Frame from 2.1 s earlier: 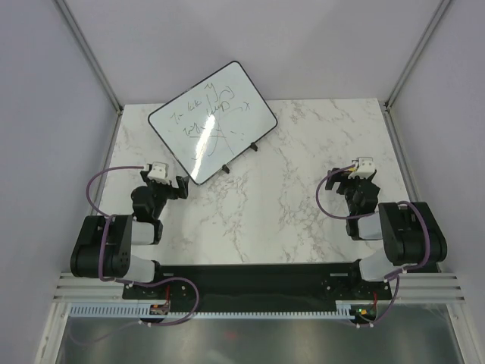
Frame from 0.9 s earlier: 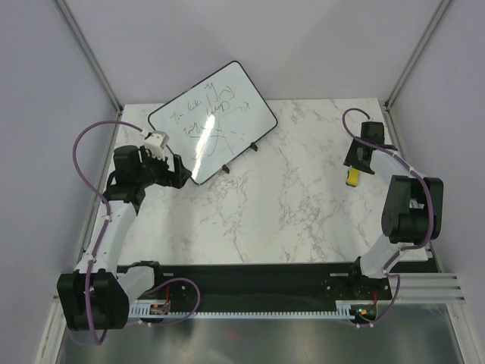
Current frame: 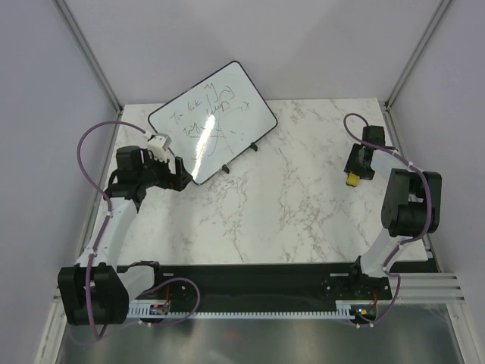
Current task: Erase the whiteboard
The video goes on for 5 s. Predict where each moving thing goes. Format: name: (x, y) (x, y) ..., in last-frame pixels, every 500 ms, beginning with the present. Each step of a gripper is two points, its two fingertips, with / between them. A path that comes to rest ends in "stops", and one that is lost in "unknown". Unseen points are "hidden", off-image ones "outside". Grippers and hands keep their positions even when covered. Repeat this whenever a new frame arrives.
yellow eraser: (353, 177) (353, 177) (333, 164) (270, 135) (217, 123) (200, 139) (185, 145) (200, 115) (175, 121) (205, 101) (180, 122)
robot's left gripper: (170, 170)/(191, 176) (170, 170)/(191, 176) (146, 160)/(166, 158) (156, 147)/(169, 145) (165, 143)/(171, 142) (170, 141)/(171, 141) stops
robot's right gripper: (348, 173)/(360, 177) (349, 176)/(357, 179) (335, 171)/(343, 172) (262, 112)/(269, 109) (215, 129)/(221, 126) (202, 139)/(208, 135) (180, 148)/(186, 143) (200, 109)/(207, 106) (169, 127)/(175, 122) (209, 98)/(215, 96) (177, 126)/(183, 122)

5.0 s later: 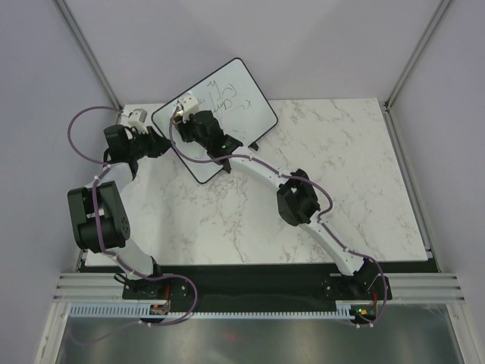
yellow eraser: (180, 122) (200, 121) (190, 130) (172, 132) (182, 139) (187, 143) (180, 129) (173, 120) (182, 109) (199, 97) (204, 100)
robot's right gripper: (176, 127)/(182, 123) (205, 122)/(211, 120) (182, 136)/(188, 132) (173, 130)/(179, 125) (182, 139)/(188, 135) (197, 156)/(203, 152) (177, 125)/(183, 120) (170, 122)/(175, 117) (169, 122)/(175, 117) (205, 94)/(212, 92) (180, 118)/(186, 116)

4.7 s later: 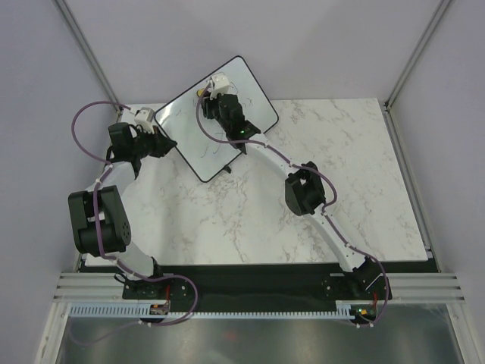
yellow eraser: (203, 97) (205, 103) (227, 100) (231, 124) (255, 171) (259, 192) (258, 194) (258, 193) (256, 190) (246, 162) (226, 117)
robot's left gripper: (175, 142)/(176, 142) (174, 143)/(175, 143) (183, 144)/(183, 144) (170, 143)/(177, 146) (164, 147)/(178, 149) (169, 138)/(180, 139) (169, 137)/(180, 139) (169, 137)/(179, 139) (169, 138)/(179, 139) (173, 139)/(178, 140) (179, 138)/(179, 138)
robot's right gripper: (200, 102)/(206, 99) (175, 126)/(181, 124) (224, 104)/(230, 103) (226, 132)/(232, 130) (255, 178)/(261, 175) (252, 196)/(265, 189) (252, 194)/(265, 188) (254, 196)/(264, 191) (256, 194)/(261, 192) (243, 153)/(248, 150) (222, 110)/(227, 107)

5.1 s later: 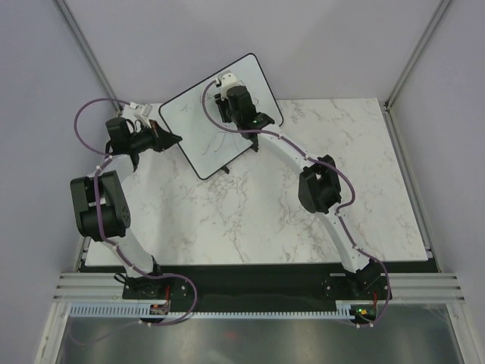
yellow eraser: (221, 105) (211, 99) (197, 100) (231, 80) (202, 95) (231, 80) (248, 76) (223, 84) (240, 77) (234, 88) (215, 110)
robot's right gripper: (221, 109)/(227, 106) (206, 99)/(212, 96) (180, 115)/(186, 111) (224, 86)/(230, 84) (205, 101)/(211, 98) (229, 84)/(235, 82) (250, 81)/(256, 80) (219, 93)/(224, 90) (241, 82)/(247, 80) (230, 98)/(236, 96) (218, 111)/(224, 108)

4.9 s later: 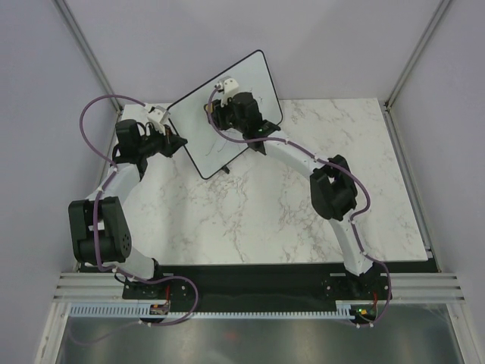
yellow eraser: (211, 111) (240, 98) (241, 109) (261, 102) (270, 99) (213, 79) (210, 81) (231, 82) (210, 116) (242, 123) (215, 150)
robot's right gripper: (212, 116)/(217, 114) (254, 90)/(260, 89) (223, 123)/(229, 120) (243, 109)/(249, 108) (266, 104)/(272, 105) (217, 79)/(223, 77) (198, 93)/(204, 90) (230, 86)/(236, 84) (203, 128)/(208, 125) (247, 125)/(252, 124) (212, 157)/(217, 154)

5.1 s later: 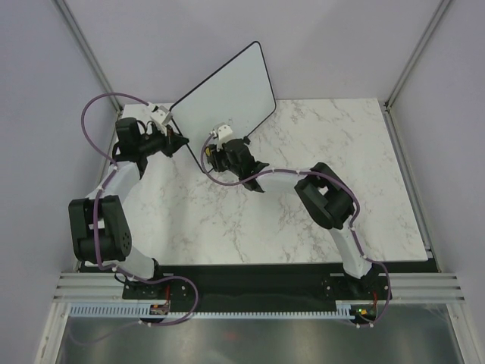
yellow eraser: (211, 155) (235, 118) (218, 122) (215, 122) (234, 118) (241, 110) (250, 101) (245, 126) (240, 96) (244, 110) (245, 115)
robot's right gripper: (210, 158)/(215, 155) (231, 121)/(237, 120) (223, 126)/(229, 125) (212, 123)/(218, 123) (230, 132)/(235, 134) (240, 112)/(245, 114) (247, 102)/(252, 105) (242, 127)/(247, 130) (237, 97)/(242, 99) (242, 111)/(246, 114) (243, 118)/(247, 121)

